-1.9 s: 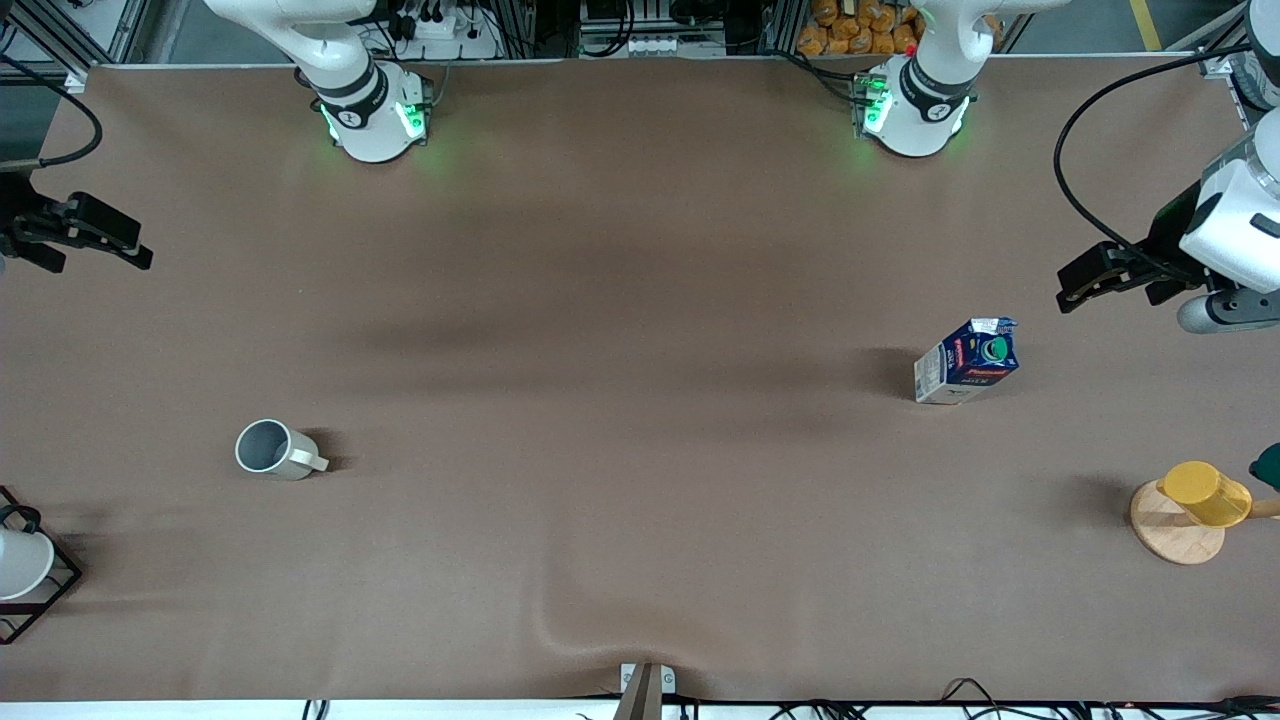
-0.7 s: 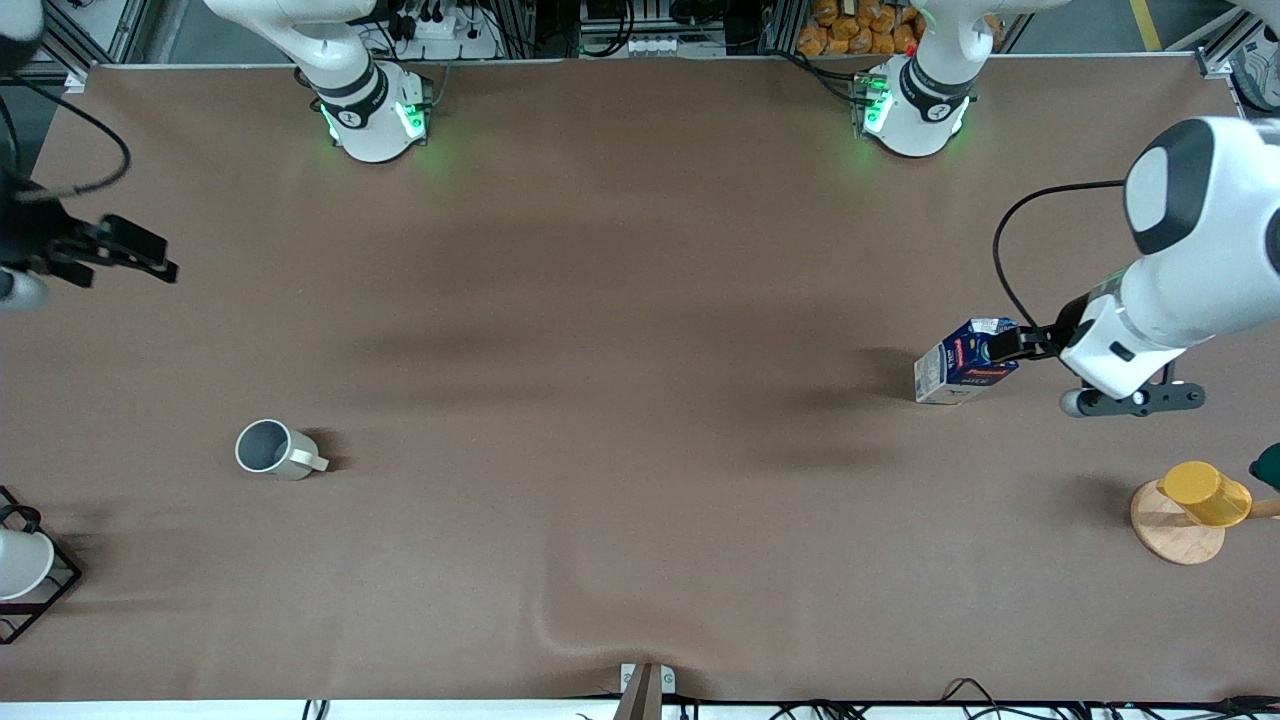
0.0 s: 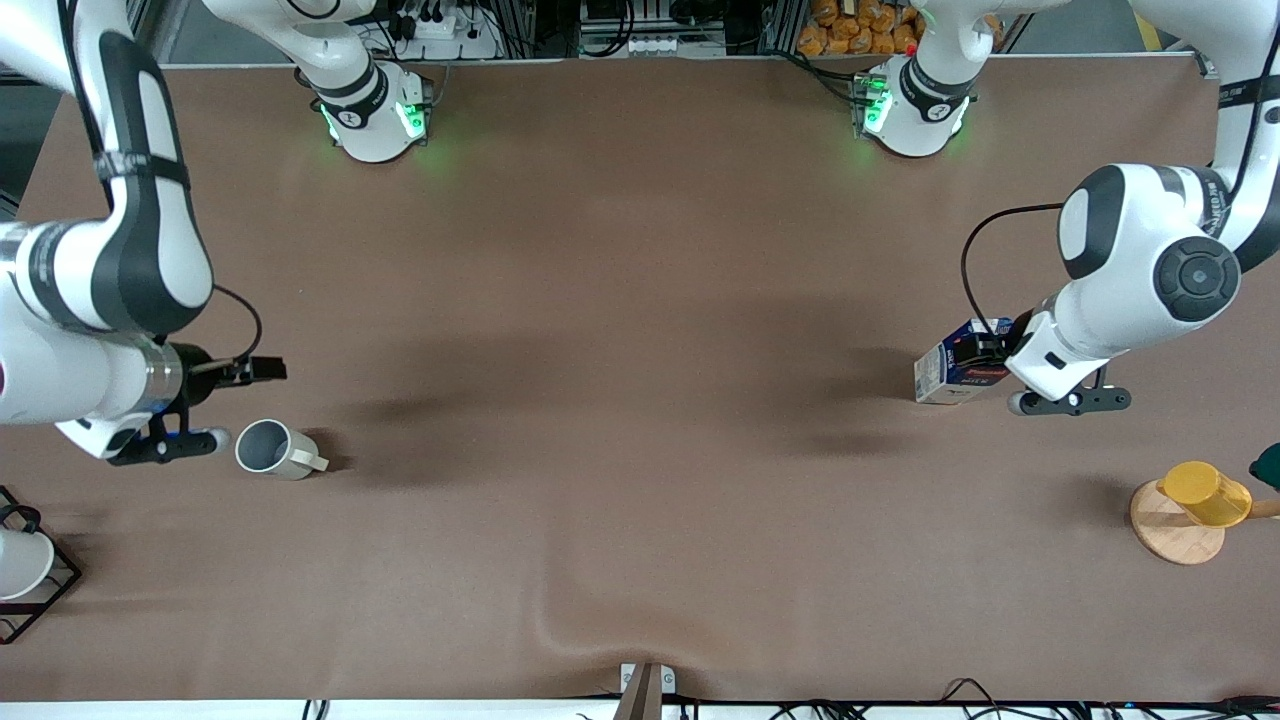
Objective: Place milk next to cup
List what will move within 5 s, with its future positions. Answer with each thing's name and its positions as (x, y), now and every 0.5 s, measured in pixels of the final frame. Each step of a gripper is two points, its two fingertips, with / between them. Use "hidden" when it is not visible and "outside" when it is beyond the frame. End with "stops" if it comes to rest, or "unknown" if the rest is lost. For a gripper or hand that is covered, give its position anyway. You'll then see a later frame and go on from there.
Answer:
grey cup: (278, 450) (278, 450) (278, 450) (283, 451) (311, 454) (339, 457) (363, 460) (370, 460) stops
blue and white milk carton: (966, 362) (966, 362) (966, 362) (966, 363) (966, 367) (966, 371) (965, 374) (958, 374) (952, 373) (932, 374) (844, 363)
robot's left gripper: (963, 362)/(1025, 358) (955, 356)/(1015, 353) (955, 352)/(1014, 348) (966, 352)/(1000, 349) (979, 354)/(1005, 352) (988, 354)/(1016, 352) (971, 353)/(1001, 354) (965, 351)/(995, 352) (960, 349)/(991, 351) (951, 348)/(982, 351) (837, 324)/(868, 326)
robot's right gripper: (219, 380)/(281, 371) (222, 444)/(276, 421) (216, 479)/(266, 446) (227, 476)/(271, 446) (248, 470)/(257, 463) (270, 483)/(273, 481) (341, 482)/(343, 479) (341, 482)/(343, 480) (340, 482)/(342, 480) (341, 479)/(344, 477) (344, 472)/(347, 470)

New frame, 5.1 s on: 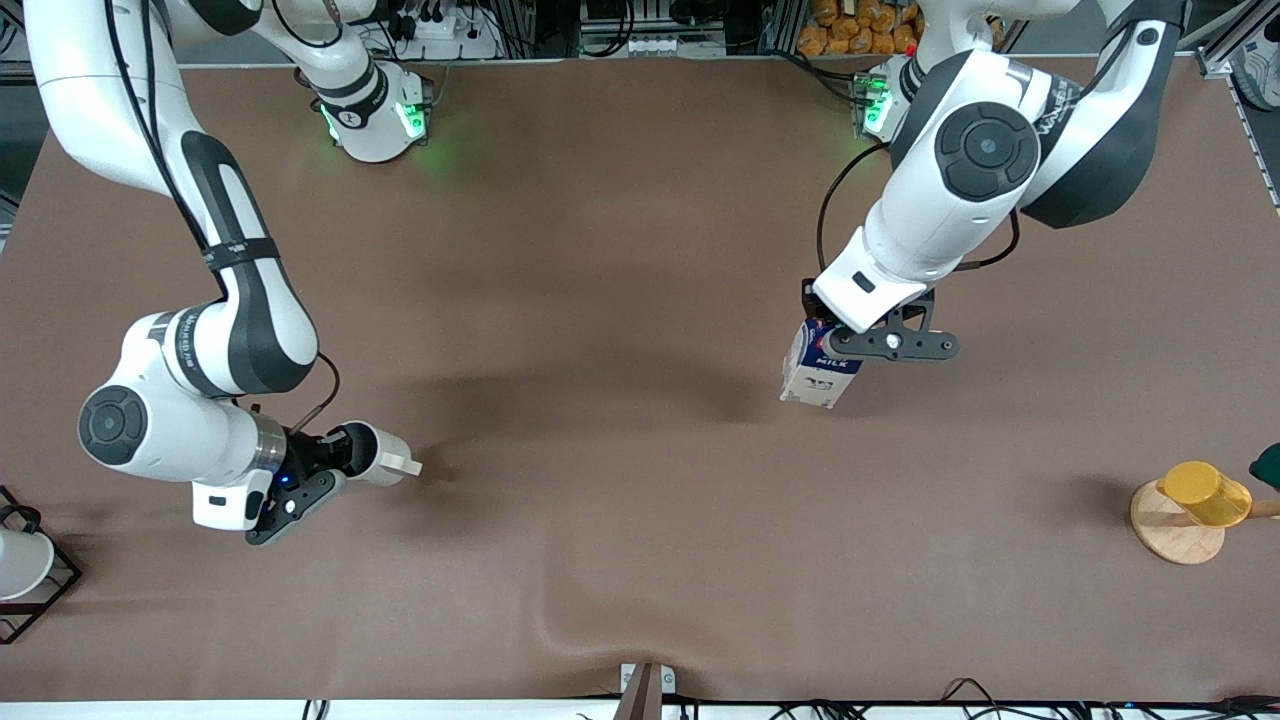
grey cup: (376, 454) (377, 452) (389, 449) (474, 442) (576, 434) (632, 421) (630, 438) stops
blue and white milk carton: (822, 360) (843, 370) (869, 378) (874, 380) (874, 380) (866, 375) (849, 362) (813, 350) (720, 346) (673, 343) (648, 344)
robot's left gripper: (826, 325)/(856, 326) (846, 342)/(876, 342) (877, 354)/(907, 353) (882, 355)/(912, 354) (881, 355)/(911, 353) (873, 352)/(903, 351) (857, 337)/(887, 336) (823, 324)/(853, 323) (713, 327)/(741, 323) (658, 329)/(685, 327) (640, 328)/(666, 327)
robot's right gripper: (344, 472)/(347, 470) (344, 470)/(347, 468) (350, 467)/(352, 465) (471, 447)/(473, 445) (566, 447)/(568, 446) (610, 416)/(613, 416) (605, 429)/(610, 430) (587, 421)/(630, 433) (501, 409)/(560, 423) (313, 393)/(381, 400) (158, 323)/(233, 322)

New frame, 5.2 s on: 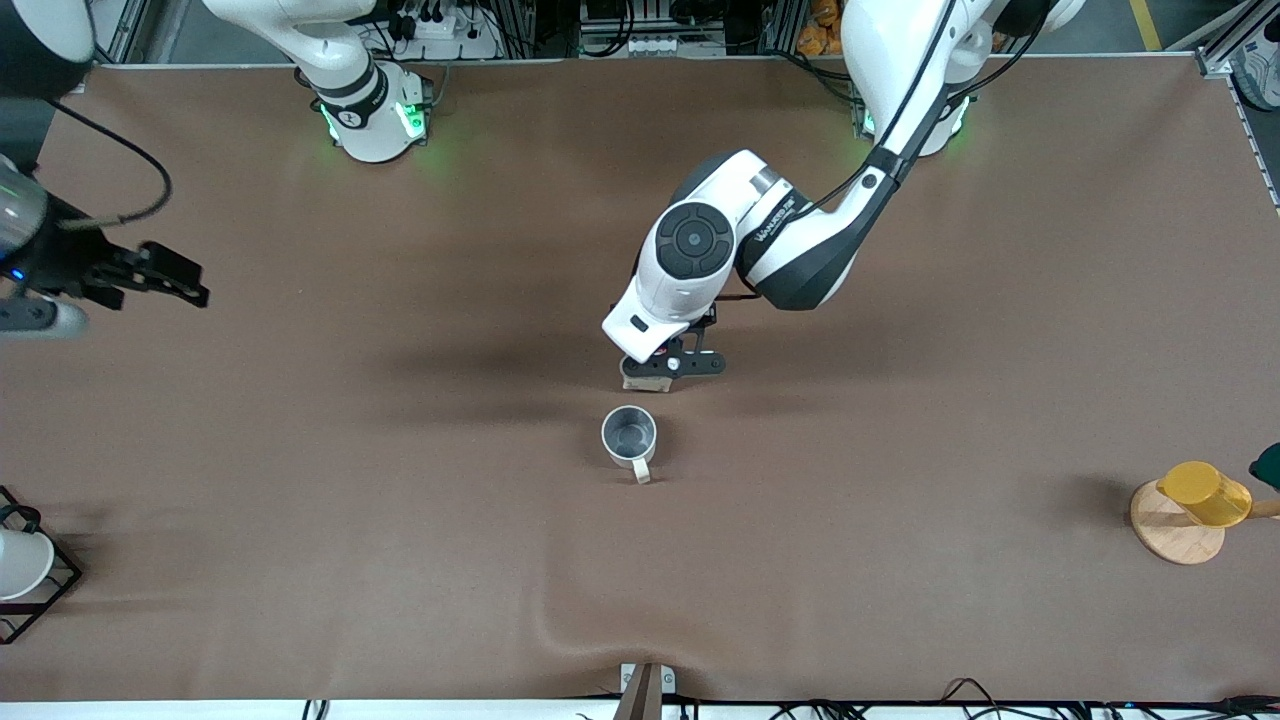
robot's left gripper: (642, 331)/(668, 330) (643, 341)/(672, 339) (629, 342)/(683, 339) (661, 332)/(728, 327) (852, 353)/(925, 330) (954, 342)/(1030, 320) (983, 311)/(1059, 291) (1032, 301)/(1115, 291) (1059, 302)/(1145, 292) (1063, 295)/(1150, 288) (1064, 289)/(1151, 282)
robot's right gripper: (123, 301)/(202, 299) (55, 258)/(135, 259) (43, 253)/(124, 256) stops

